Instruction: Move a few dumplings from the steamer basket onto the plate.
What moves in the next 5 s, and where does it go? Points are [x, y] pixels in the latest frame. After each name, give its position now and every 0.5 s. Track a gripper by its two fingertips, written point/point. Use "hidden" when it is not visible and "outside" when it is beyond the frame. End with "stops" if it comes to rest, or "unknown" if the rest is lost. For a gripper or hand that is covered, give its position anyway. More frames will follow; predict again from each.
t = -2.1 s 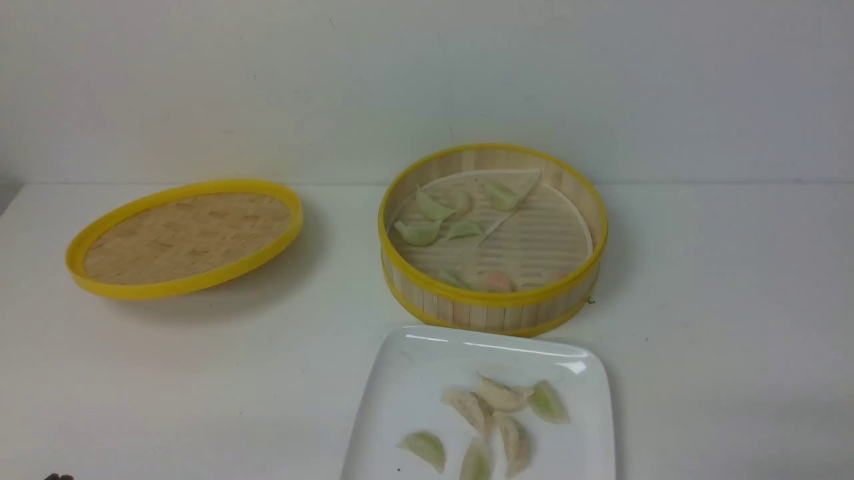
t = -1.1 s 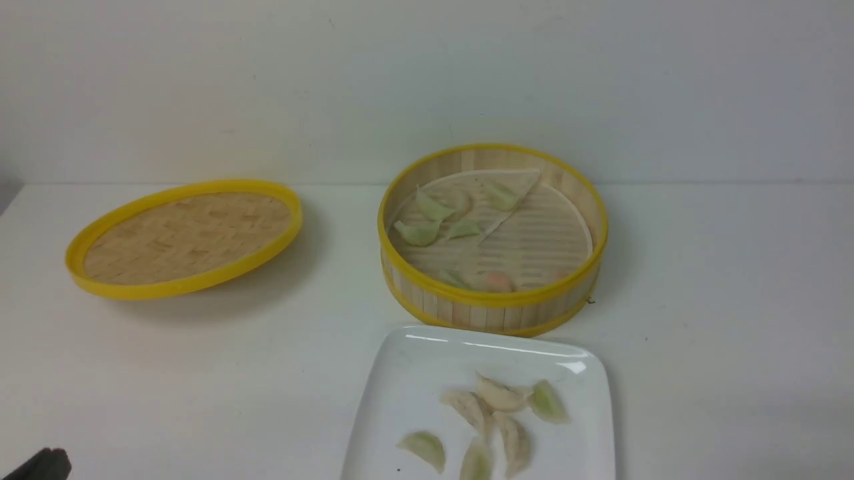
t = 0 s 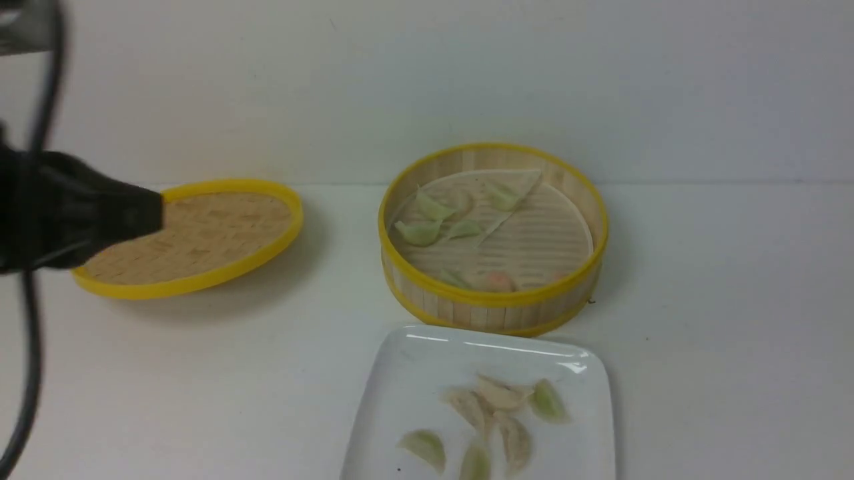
pale green dumpling: [418, 232] [418, 232] [418, 232] [416, 216] [411, 175] [383, 296] [410, 428] [420, 424] stops
pink dumpling: [495, 284] [495, 284] [495, 284] [495, 284] [495, 284] [495, 284] [495, 284] hidden hidden hidden [522, 259]
robot's left gripper: [160, 211]/[160, 211] [370, 198]/[370, 198] [425, 203]/[426, 205] [414, 220]/[437, 244] [410, 166]/[425, 179] [396, 280]/[416, 293] [406, 370]/[442, 392] [292, 241]/[292, 241] [164, 307]/[164, 307] [112, 295]/[112, 295] [110, 295]/[110, 295]
robot's right gripper: outside outside outside outside outside outside [802, 320]/[802, 320] [598, 215]/[601, 213] [478, 259]/[505, 238] [493, 277]/[503, 269] [525, 237]/[541, 230]

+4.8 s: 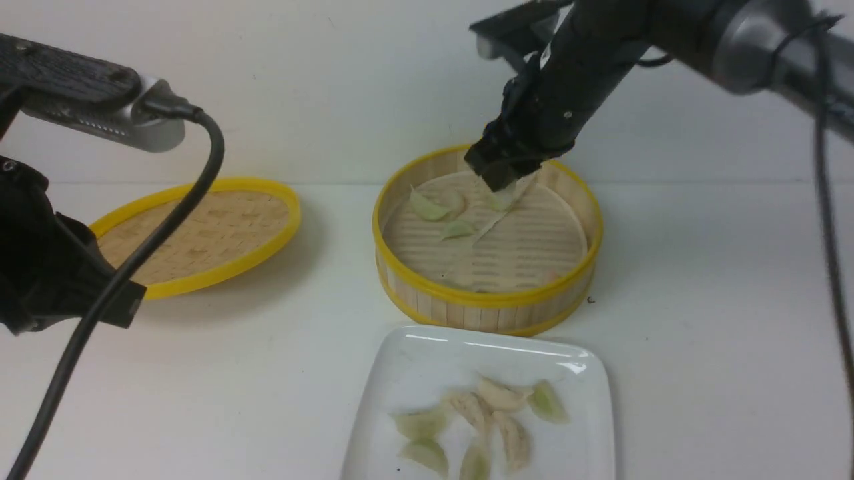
pink dumpling: [507, 184] [544, 372] stops
robot's left gripper: [110, 295]/[110, 295] [110, 295]/[110, 295] [112, 295]/[112, 295] [129, 273]/[129, 273] [176, 240]/[176, 240] [79, 360]/[79, 360] [66, 400]/[66, 400] [60, 465]/[60, 465] outside stops
robot's right gripper: [494, 182]/[508, 174] [532, 368]/[549, 360] [556, 337]/[591, 322] outside outside outside outside outside outside outside outside

